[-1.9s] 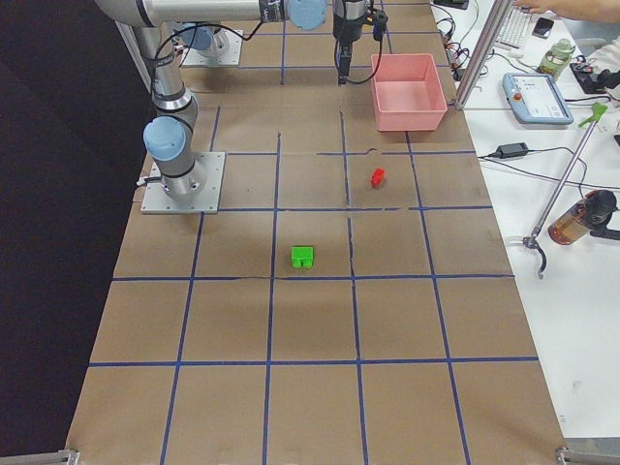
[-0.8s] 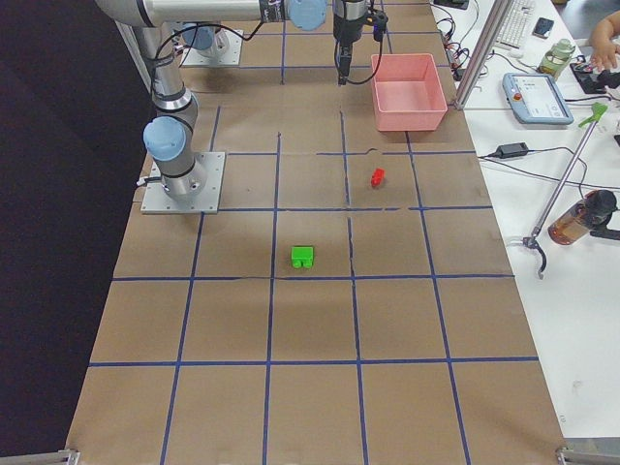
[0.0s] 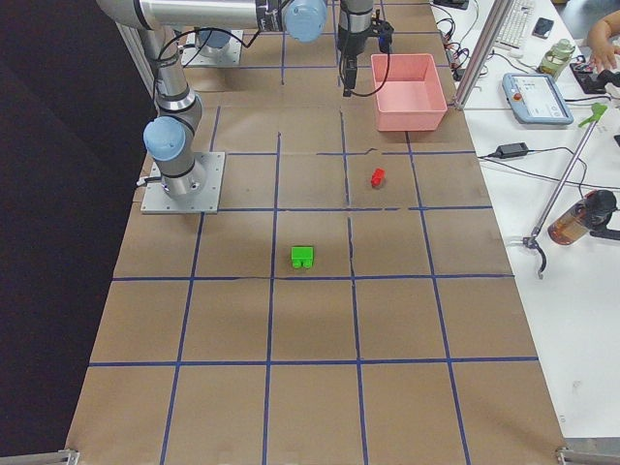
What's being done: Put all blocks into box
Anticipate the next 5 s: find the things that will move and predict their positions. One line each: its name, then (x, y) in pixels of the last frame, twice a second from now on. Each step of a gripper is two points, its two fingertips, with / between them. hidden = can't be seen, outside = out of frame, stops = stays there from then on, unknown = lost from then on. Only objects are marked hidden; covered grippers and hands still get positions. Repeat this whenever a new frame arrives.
blue block: hidden hidden hidden (313, 17) (313, 17) (318, 8) (335, 15) (360, 32) (386, 49) (396, 71) (395, 90)
robot's left gripper: outside outside (327, 7)/(323, 15) (322, 12)/(317, 20) (318, 14)/(314, 21) (320, 11)/(318, 16) outside outside/(369, 5) (394, 32)/(394, 40) (403, 60)/(403, 69) (397, 26)/(399, 38)
robot's right gripper: (346, 76)/(347, 96) (348, 119)/(351, 144) (325, 173)/(329, 203) (305, 199)/(307, 231) (305, 221)/(306, 250) (304, 228)/(304, 256) (310, 242)/(309, 269) (310, 242)/(309, 268) (306, 244)/(306, 270) (304, 246)/(303, 271) (300, 252)/(299, 270)

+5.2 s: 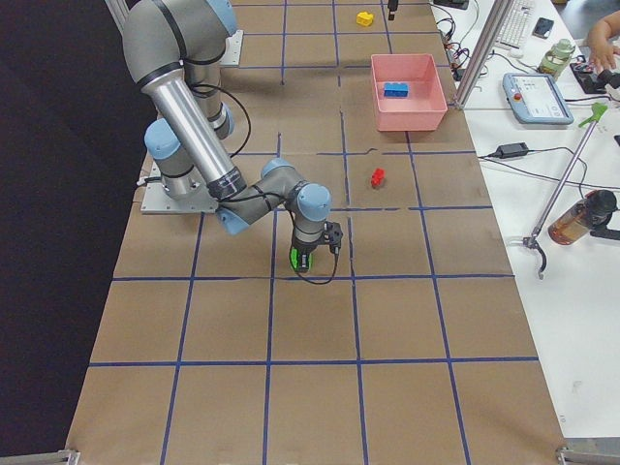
green block: (300, 258) (322, 234) (363, 180) (394, 125) (407, 89) (402, 98) (397, 110) (396, 110) hidden hidden hidden
yellow block: (364, 18) (364, 18) (364, 18) (364, 18) hidden hidden hidden hidden hidden hidden (399, 83)
robot's left gripper: (390, 11)/(391, 22) outside/(368, 4) (370, 1)/(363, 9) (374, 8)/(365, 16) (370, 18)/(361, 25) (369, 18)/(363, 24) (370, 10)/(365, 15) (384, 9)/(381, 17) (401, 43)/(402, 51) (404, 65)/(405, 76) (389, 36)/(390, 49)
robot's right gripper: (300, 253)/(299, 270) (317, 238)/(317, 255) (362, 176)/(363, 193) (398, 113)/(399, 127) (407, 84)/(407, 96) (399, 91)/(399, 103) (404, 78)/(403, 96) (409, 93)/(411, 113) (393, 129)/(397, 150) (379, 150)/(392, 170) (371, 163)/(389, 180)

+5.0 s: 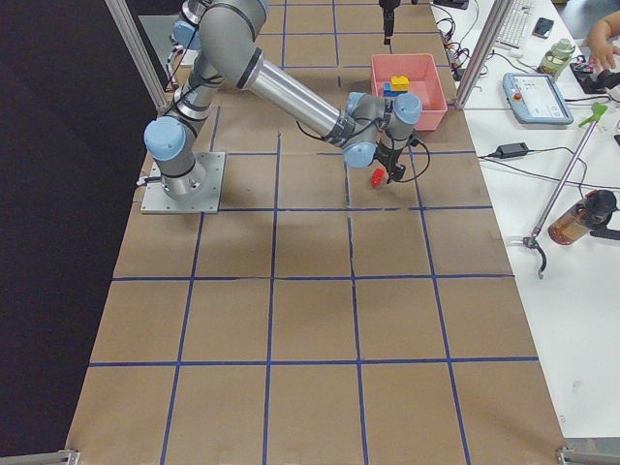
red block: (378, 177) (381, 176) (385, 175) (397, 142) (410, 108) (417, 85) (414, 92) (410, 99) (407, 105) stops
robot's left gripper: (386, 32)/(387, 45) outside/(360, 11) outside outside stops
robot's right gripper: (371, 165)/(388, 181) (371, 175)/(384, 187) (381, 176)/(388, 182) (401, 138)/(406, 145) (408, 93)/(410, 100) (411, 85)/(411, 92) (408, 86)/(408, 96) (408, 69)/(409, 88) (400, 90)/(404, 109) (362, 81)/(364, 100) (343, 65)/(343, 83)

